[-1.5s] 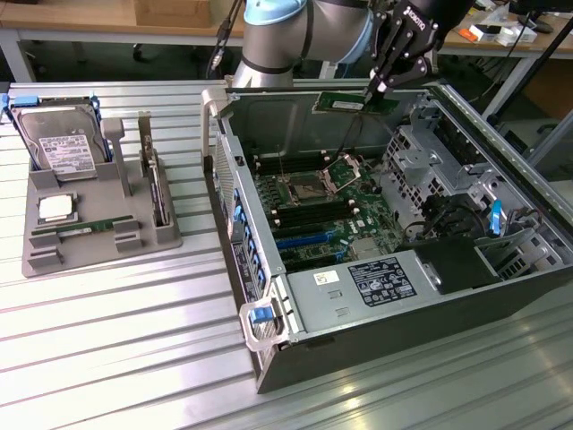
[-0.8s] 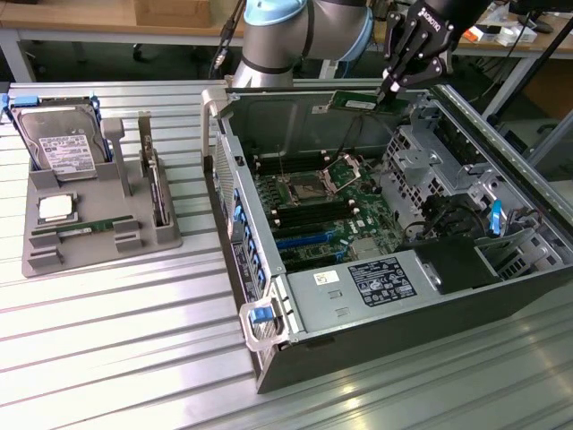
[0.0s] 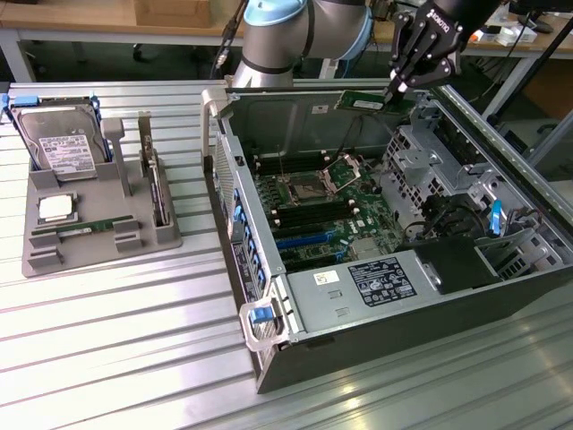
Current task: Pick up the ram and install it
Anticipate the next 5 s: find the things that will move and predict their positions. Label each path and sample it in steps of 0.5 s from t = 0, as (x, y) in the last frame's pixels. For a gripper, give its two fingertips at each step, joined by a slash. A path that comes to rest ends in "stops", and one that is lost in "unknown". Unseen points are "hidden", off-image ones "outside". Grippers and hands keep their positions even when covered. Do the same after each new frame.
green RAM stick: (375, 103) (379, 104) (383, 106) (387, 107) (390, 107) (390, 109) (388, 112) (387, 116) (385, 119) stops
gripper: (388, 99)/(388, 100) (391, 99)/(391, 100) (394, 100)/(395, 101) (401, 101)/(401, 102) (402, 101)/(403, 102) (401, 102)/(402, 103) (399, 106)/(400, 107) (398, 109)/(398, 110) (396, 112)/(397, 113) (395, 114)/(396, 115) (394, 117)/(394, 118)

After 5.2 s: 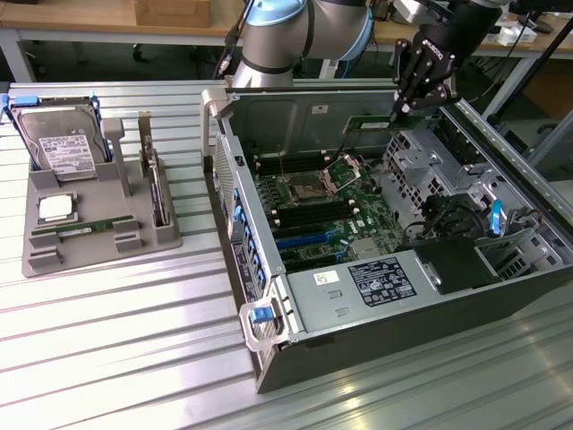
green RAM stick: (383, 124) (382, 126) (380, 129) (380, 130) (379, 132) (379, 133) (378, 135) (376, 137) (376, 139) stops
gripper: (393, 118)/(394, 119) (392, 120)/(393, 121) (391, 122)/(392, 123) (391, 124)/(391, 125) (390, 125)/(390, 126) (389, 127)/(390, 128) (388, 128)/(389, 129) (388, 130)/(388, 131) (387, 132)/(387, 133) stops

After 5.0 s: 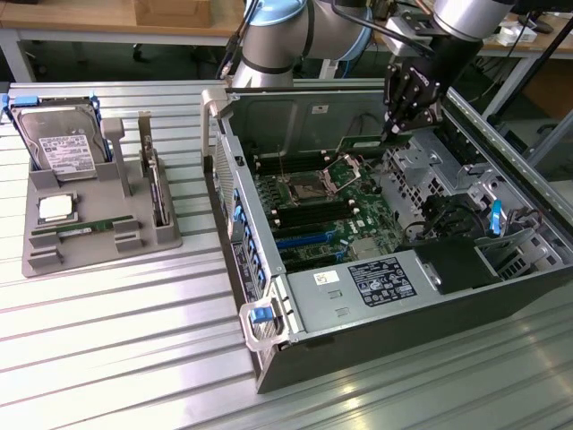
green RAM stick: (374, 143) (373, 144) (372, 146) (372, 147) (371, 149) (370, 151) (369, 153) (369, 155) (368, 156) stops
gripper: (385, 136)/(385, 137) (384, 138)/(384, 139) (383, 139)/(384, 140) (383, 141)/(383, 142) (382, 142)/(382, 143) (381, 145)/(381, 146) (380, 146)/(380, 147) (379, 148)/(380, 149) (378, 150)/(379, 150) stops

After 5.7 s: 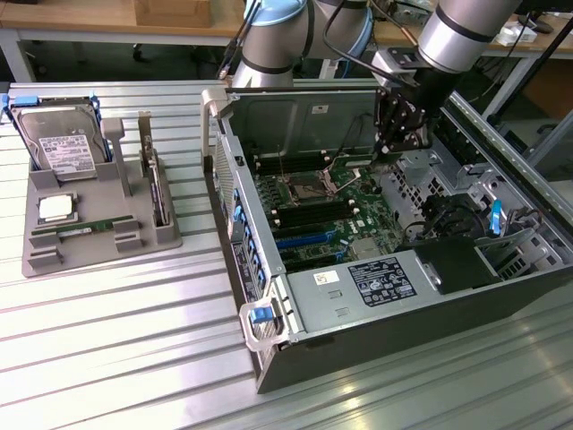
green RAM stick: (365, 162) (364, 163) (363, 165) (363, 166) (362, 168) (362, 169) (361, 170) (360, 171) (360, 172) stops
gripper: (376, 155)/(376, 156) (375, 157)/(375, 157) (374, 158)/(375, 159) (373, 160)/(374, 161) (373, 161)/(373, 162) (372, 162)/(373, 163) (371, 164)/(372, 165) (371, 165)/(371, 166) (370, 166)/(371, 167) stops

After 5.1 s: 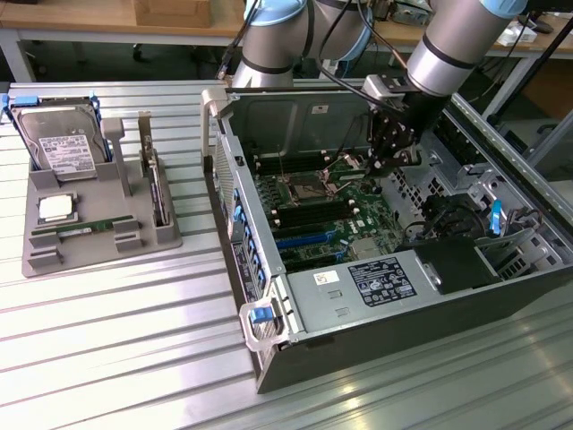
green RAM stick: (358, 176) (357, 177) (357, 178) (356, 180) (356, 181) (355, 183) (355, 185) (354, 186) stops
gripper: (369, 169)/(369, 170) (368, 170)/(369, 171) (368, 172)/(368, 173) (367, 174)/(367, 174) (366, 175)/(367, 176) (365, 177)/(366, 177) (364, 178)/(365, 179) (364, 180)/(364, 181) (363, 182)/(363, 182) stops

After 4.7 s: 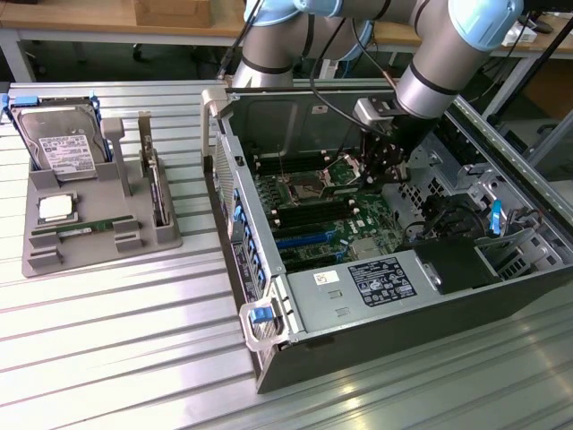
green RAM stick: (352, 190) (352, 191) (351, 192) (350, 193) (348, 192) (346, 190) (344, 189) (342, 187) (337, 191) (331, 198) (324, 206)
gripper: (362, 184)/(362, 184) (361, 185)/(362, 186) (361, 186)/(361, 187) (360, 188)/(360, 188) (360, 188)/(360, 189) (362, 183)/(363, 183) (366, 175)/(366, 176) (357, 179)/(358, 180) (345, 183)/(346, 183) (346, 192)/(346, 193) (336, 199)/(336, 199)

